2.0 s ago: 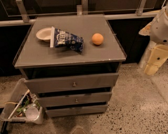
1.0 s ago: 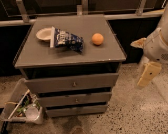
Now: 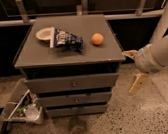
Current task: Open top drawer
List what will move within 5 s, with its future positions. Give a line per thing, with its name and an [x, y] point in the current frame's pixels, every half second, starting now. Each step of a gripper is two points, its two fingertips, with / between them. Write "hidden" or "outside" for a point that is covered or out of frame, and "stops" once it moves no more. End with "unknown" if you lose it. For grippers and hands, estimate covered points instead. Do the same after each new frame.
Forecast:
robot gripper: [122, 53]/[130, 94] [115, 60]/[121, 94] [112, 63]/[117, 95] [110, 65]/[114, 96] [106, 67]/[108, 98] [102, 68]/[103, 97] [98, 68]/[98, 96] [98, 69]/[97, 94] [97, 71]/[96, 88] [97, 72]/[96, 84] [97, 73]/[96, 83]

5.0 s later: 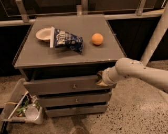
gray wooden drawer: [72, 66] [72, 67] [72, 67] [72, 67] [72, 68] [72, 69] [72, 71] [72, 72] [72, 73] stops
robot gripper: [97, 73]/[96, 83] [97, 73]/[96, 84] [97, 74]/[96, 84] [97, 74]/[97, 88] [99, 72]/[98, 99] [98, 75]/[97, 91] [98, 79]/[98, 88] [99, 79]/[98, 89] [99, 80]/[98, 90] [99, 79]/[99, 93] [100, 75]/[101, 102]

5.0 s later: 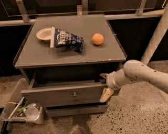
gray wooden drawer: [72, 73] [72, 74] [72, 77] [72, 78] [72, 79] [72, 79] [72, 79] [72, 81] [71, 85] [71, 88] [71, 89]
robot gripper: [100, 75]/[101, 102] [102, 76]/[100, 100] [101, 82]/[100, 95] [101, 85]/[100, 97] [101, 86]/[101, 98] [101, 86]/[101, 98] [101, 86]/[101, 98] [101, 88]/[101, 101] [101, 93]/[101, 105] [101, 97]/[101, 107] [102, 98]/[102, 109]

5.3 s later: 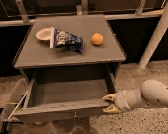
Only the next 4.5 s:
gray wooden drawer: [72, 89] [72, 90] [72, 91] [72, 92] [72, 94] [72, 95] [72, 97] [72, 99] stops
robot gripper: [102, 98]/[102, 110] [105, 98]/[107, 118] [107, 97]/[111, 126] [109, 98]/[112, 128] [109, 102]/[110, 121] [109, 105]/[109, 117] [109, 107]/[110, 118] [110, 109]/[111, 121] [110, 109]/[112, 125] [110, 109]/[114, 131]

